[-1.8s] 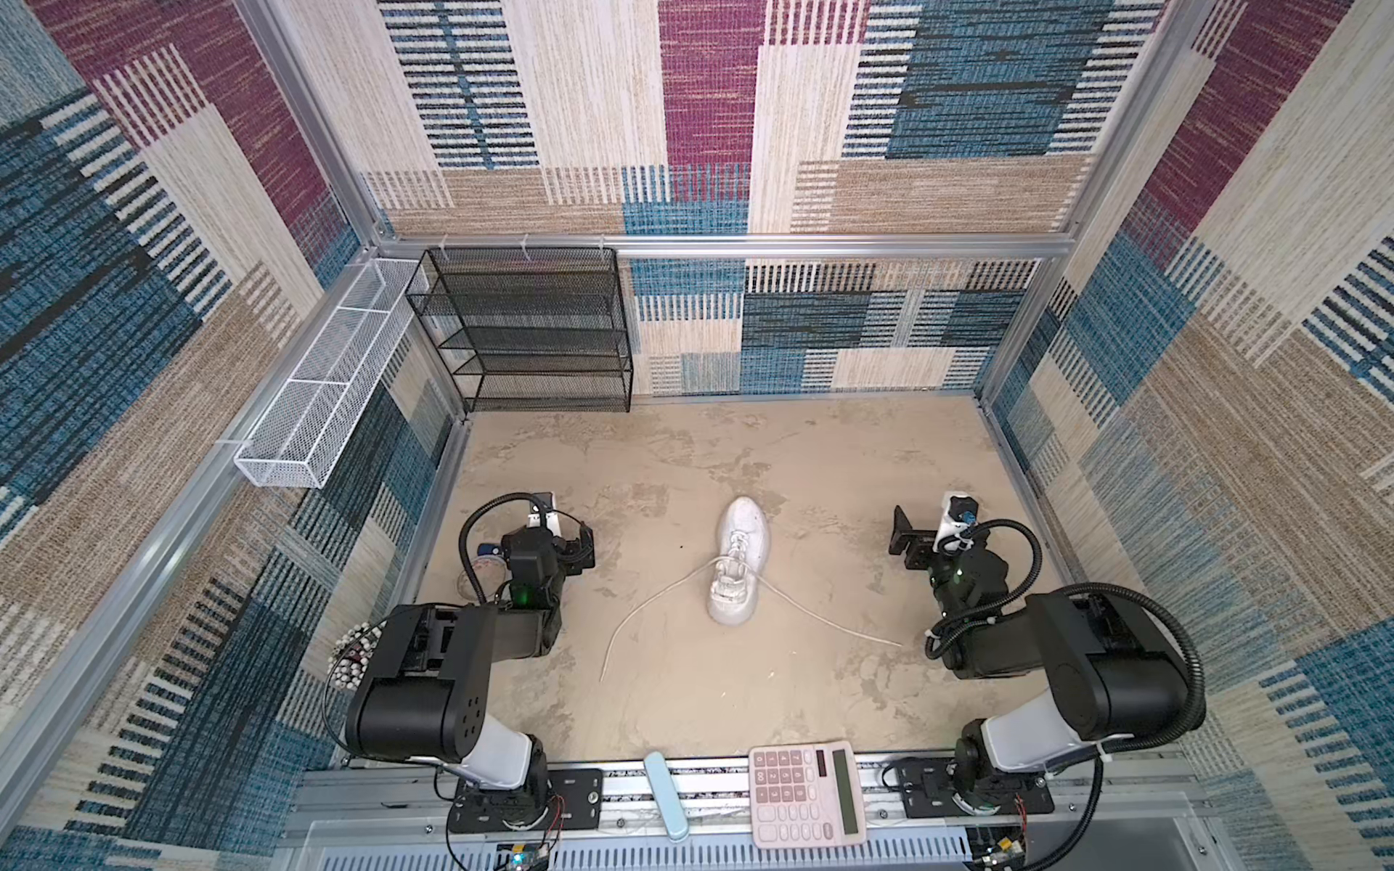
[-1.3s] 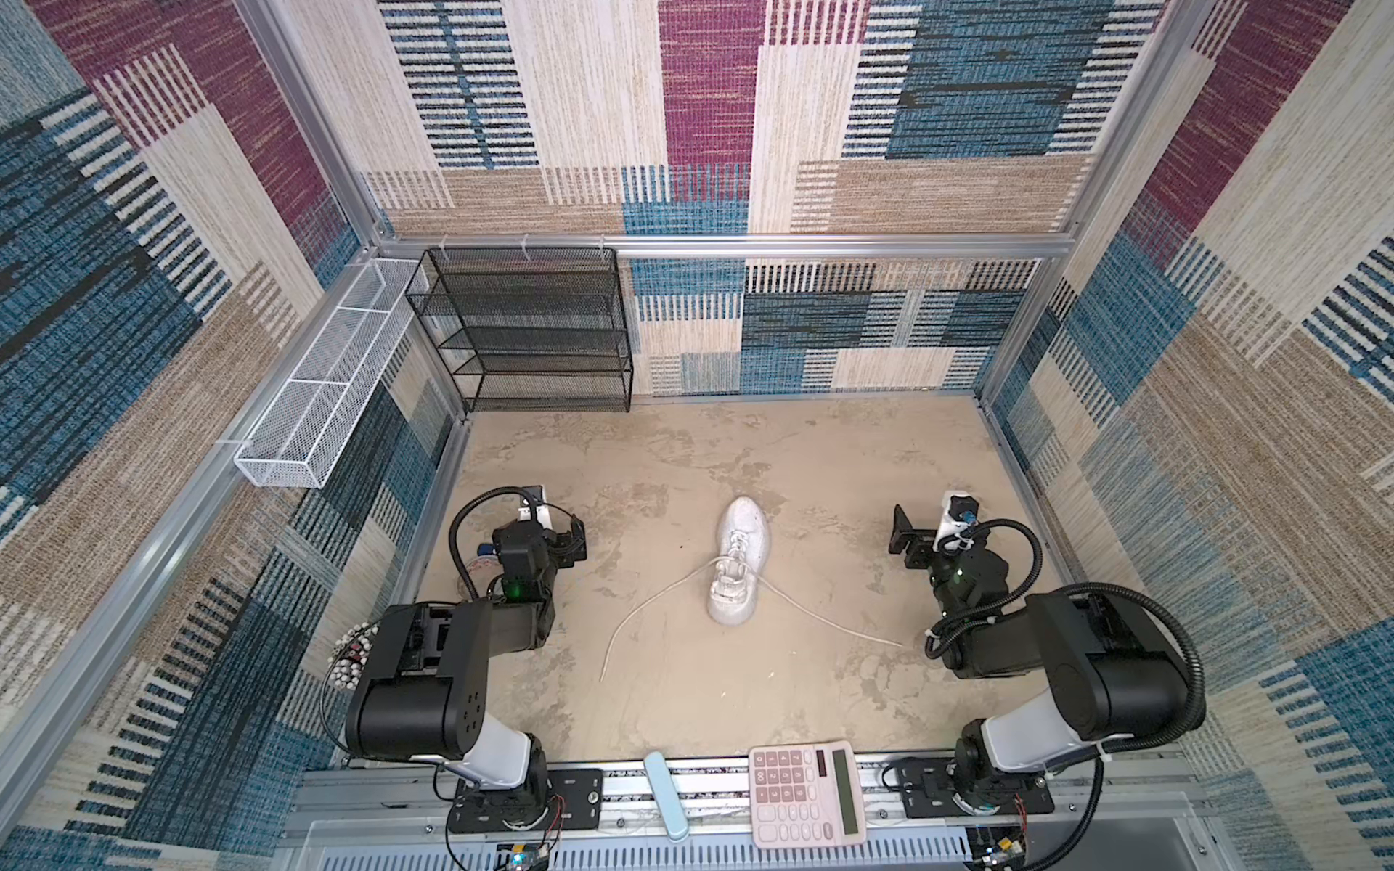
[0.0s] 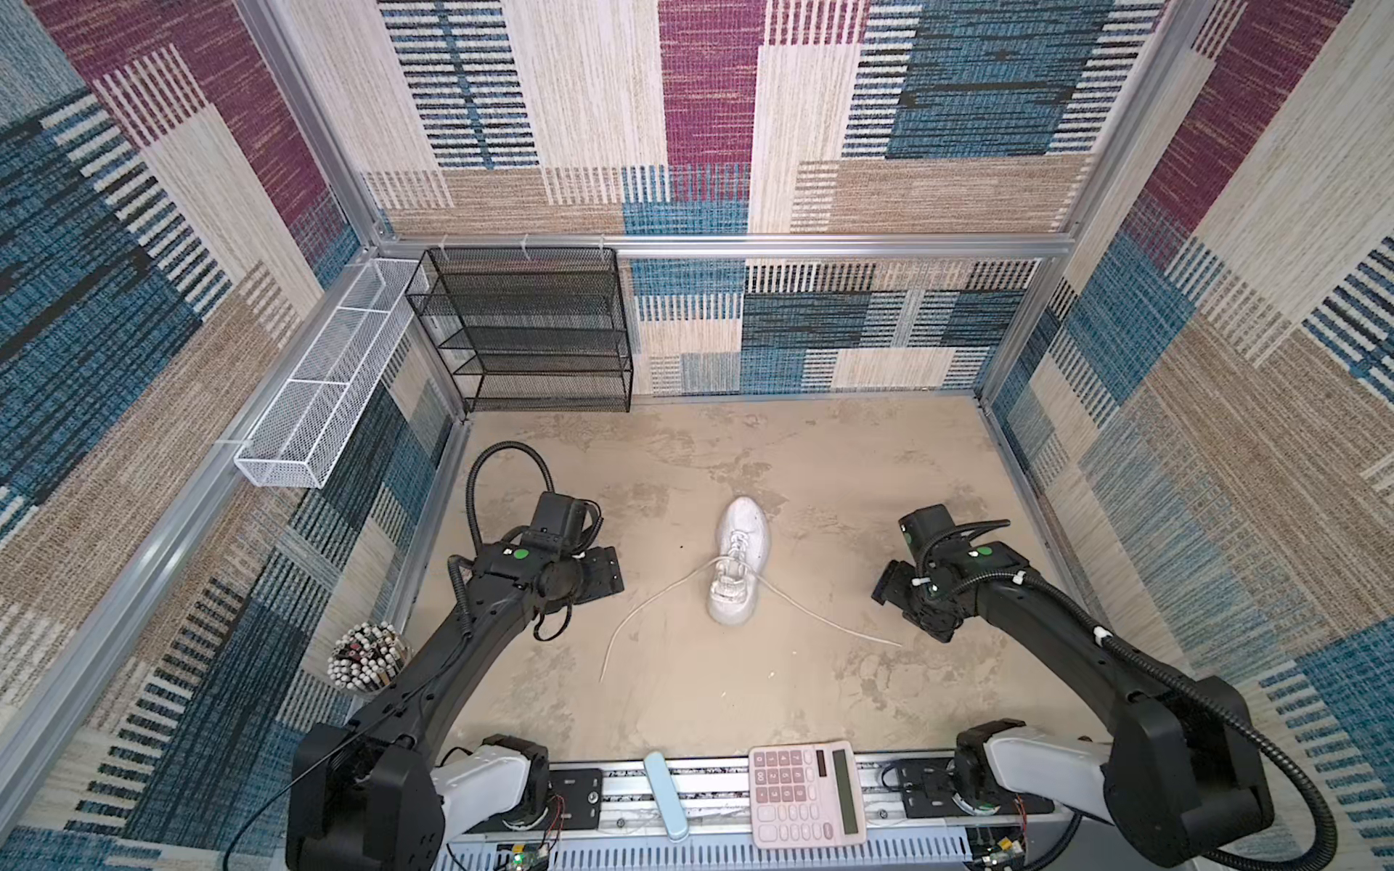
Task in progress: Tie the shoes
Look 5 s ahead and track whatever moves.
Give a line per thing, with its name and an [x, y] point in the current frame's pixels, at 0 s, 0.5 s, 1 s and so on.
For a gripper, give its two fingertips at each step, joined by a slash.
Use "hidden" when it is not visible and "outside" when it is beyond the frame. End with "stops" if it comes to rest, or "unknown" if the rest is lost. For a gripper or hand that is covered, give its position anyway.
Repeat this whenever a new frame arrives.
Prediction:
white shoelace: [738, 590] [738, 590] [738, 590] [738, 590] [738, 587] [734, 583] [731, 576] [722, 561] [706, 557] stops
robot's left gripper: [575, 589]/[617, 575] [582, 626]/[624, 609] [585, 637]/[627, 619] [586, 639]/[626, 622] [593, 642]/[629, 628] [606, 636]/[628, 630] [621, 633]/[621, 633] [618, 580]/[618, 580] [612, 585]/[612, 585] [614, 583]/[614, 583] [660, 522]/[661, 522]
robot's right gripper: [880, 597]/[920, 622] [861, 626]/[896, 646] [859, 629]/[886, 646] [871, 625]/[873, 627] [870, 602]/[870, 602] [868, 584]/[868, 585] [857, 563]/[857, 563] [781, 509]/[782, 509] [681, 511]/[682, 511] [653, 497]/[685, 499] [763, 462]/[796, 473]

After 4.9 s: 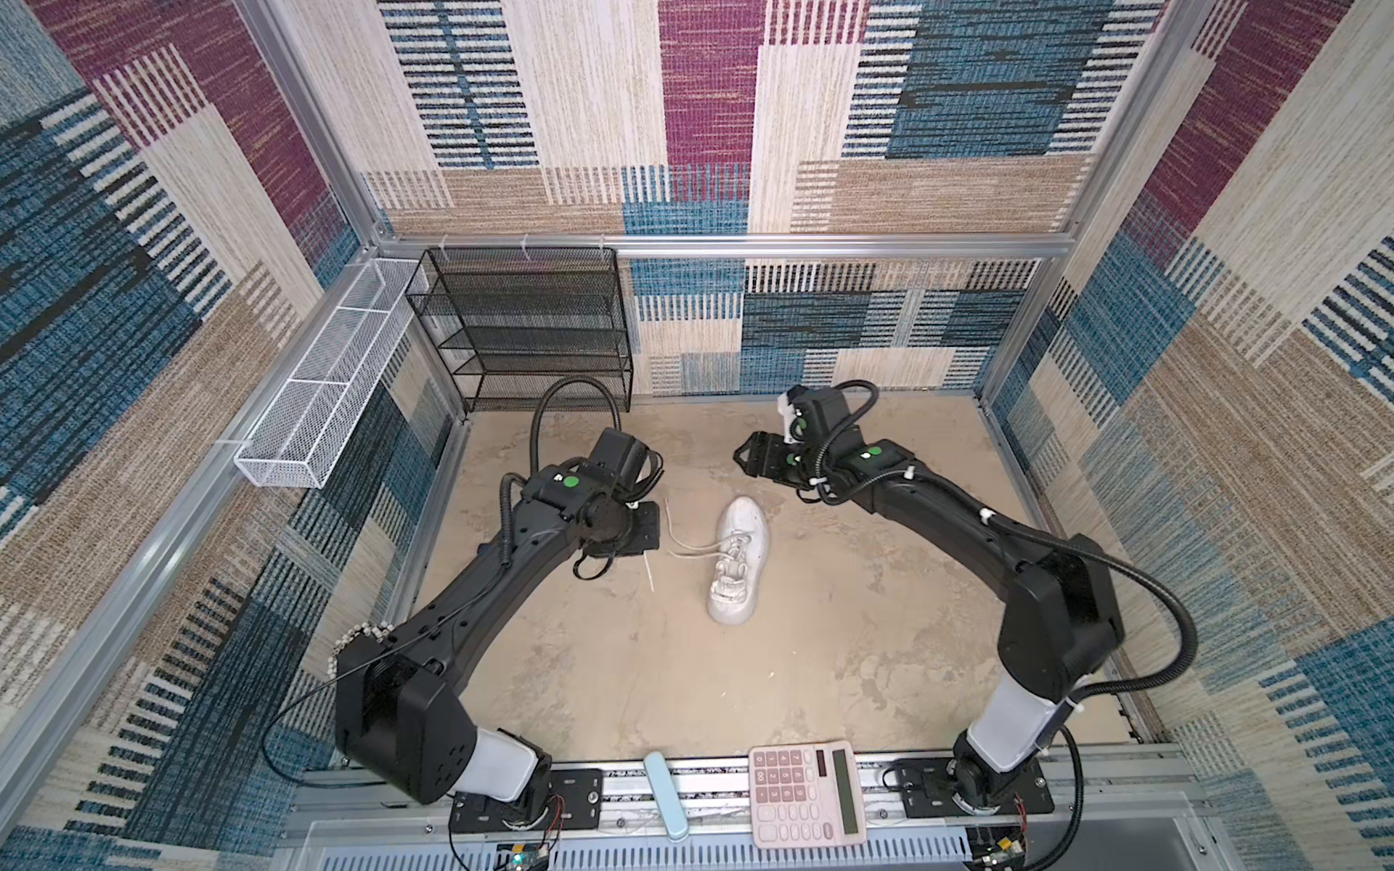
robot's left gripper: [645, 542]/[645, 542] [756, 485]/[756, 485] [783, 501]/[783, 501] [784, 505]/[784, 505] [783, 506]/[783, 507] [739, 493]/[754, 496] [725, 527]/[736, 527] [723, 539]/[733, 539] stops
robot's right gripper: [734, 456]/[767, 466] [811, 504]/[842, 512] [796, 529]/[808, 534] [779, 520]/[786, 524] [771, 523]/[771, 523] [779, 537]/[779, 537] [769, 545]/[769, 545] [766, 543]/[766, 544] [766, 543]/[766, 543] [755, 542]/[755, 543] [752, 545]/[752, 546]

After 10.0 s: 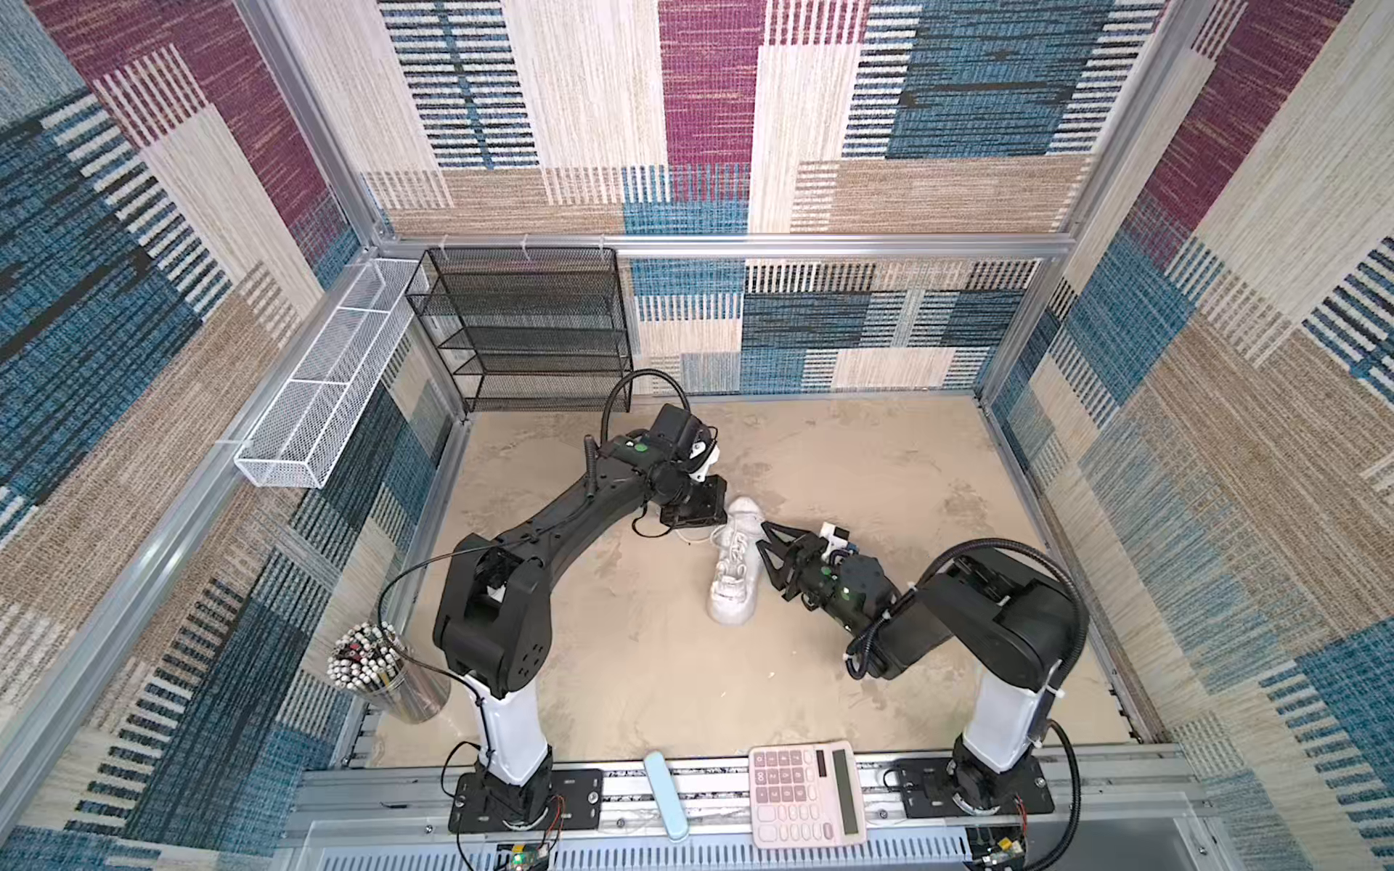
robot's left gripper: [727, 520]/[727, 520] [728, 489]/[729, 489] [736, 489]/[736, 489] [730, 495]/[737, 494] [665, 516]/[689, 514] [669, 520]/[690, 521] [677, 527]/[693, 529] [662, 509]/[662, 509] [598, 483]/[598, 483] [621, 452]/[621, 452] [633, 410]/[634, 410]
robot's right gripper: [764, 524]/[759, 541] [768, 483]/[782, 486] [735, 514]/[751, 495] [730, 494]/[731, 493] [744, 508]/[745, 507] [746, 508]/[747, 507] [751, 512]/[752, 511] [772, 513]/[773, 512] [856, 529]/[857, 529] [911, 567]/[912, 567] [911, 523]/[912, 524]

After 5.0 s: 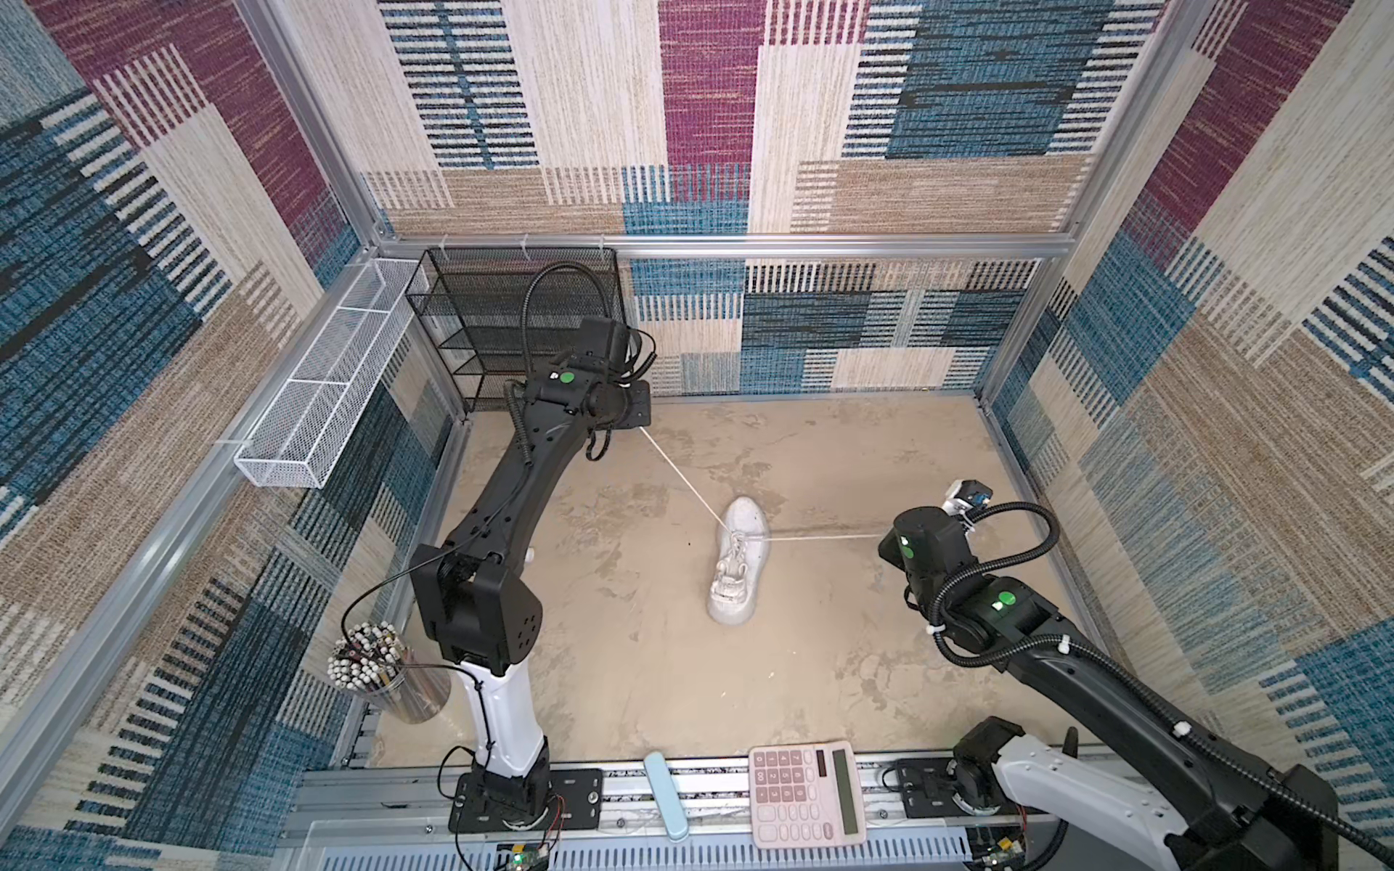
white shoelace: [740, 529] [739, 535] [735, 552] [735, 557] [737, 556] [738, 554] [738, 554] [736, 555] [720, 550] [707, 547] [705, 547]
robot's left gripper: [633, 410]/[634, 410] [600, 430]/[600, 430] [562, 482]/[562, 482] [550, 506]/[550, 506] [541, 517]/[542, 517] [546, 514]/[546, 514] [553, 507]/[553, 507] [572, 517]/[572, 517] [582, 505]/[582, 505] [588, 504]/[588, 504] [591, 515]/[591, 515]
robot's right gripper: [911, 523]/[912, 524] [918, 556]/[919, 557] [943, 604]/[944, 605] [955, 604]/[956, 605] [960, 613]/[961, 614] [966, 591]/[966, 592] [959, 504]/[960, 505] [927, 520]/[928, 521] [814, 498]/[815, 498] [738, 494]/[739, 494] [679, 501]/[704, 503]

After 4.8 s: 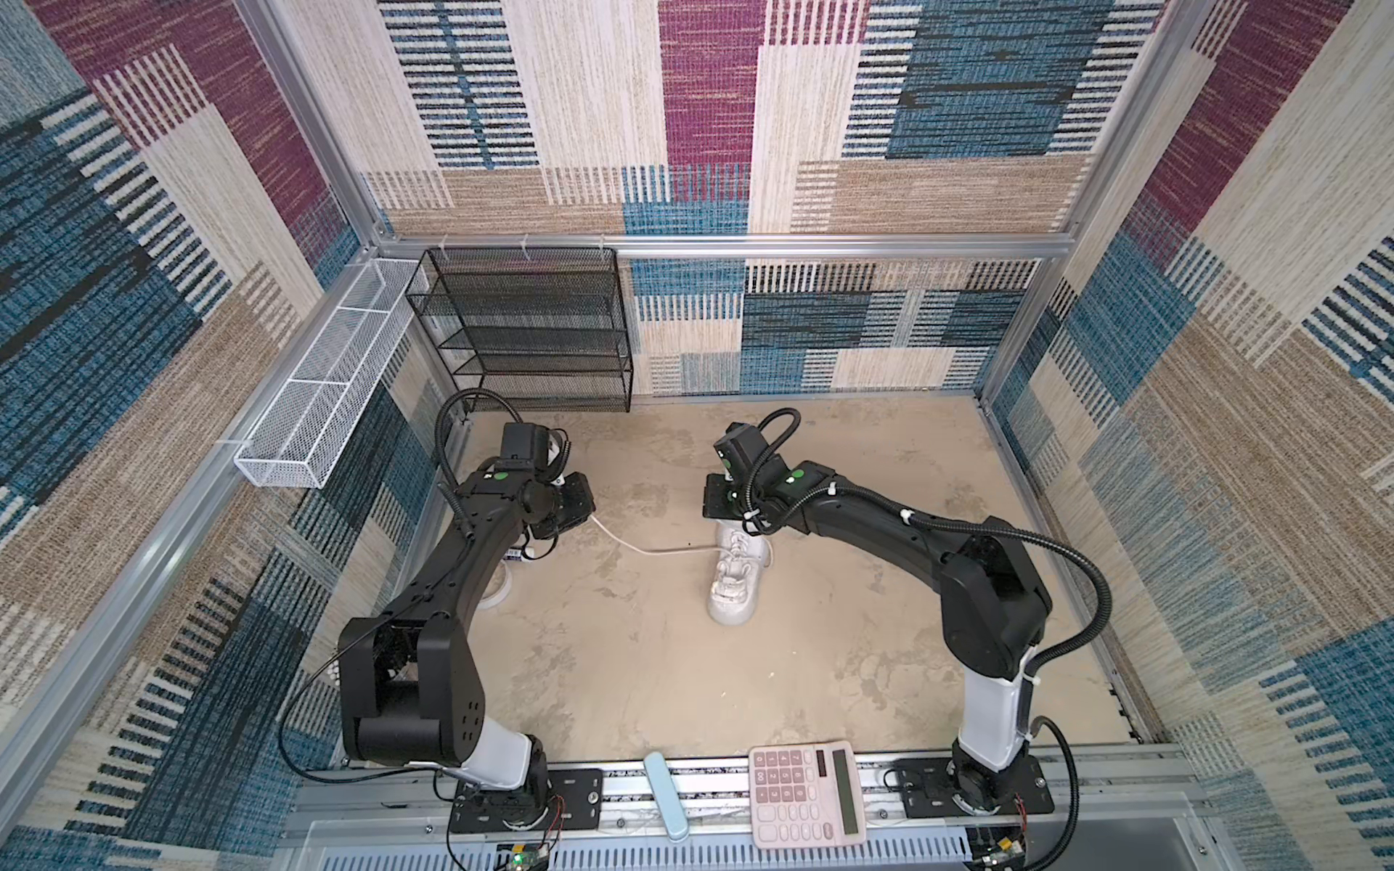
robot's left gripper: [590, 511]/[590, 511] [591, 519]/[591, 519] [591, 522]/[591, 522] [589, 526]/[589, 526] [589, 524]/[589, 524] [609, 535]/[609, 535] [623, 561]/[623, 561] stops
robot's right gripper: [711, 499]/[712, 499] [665, 495]/[713, 497] [643, 566]/[694, 566] [635, 594]/[689, 591] [669, 606]/[724, 598] [679, 551]/[735, 550] [695, 537]/[714, 520] [694, 536]/[701, 519] [701, 540]/[706, 530] [700, 516]/[701, 515] [675, 526]/[675, 526]

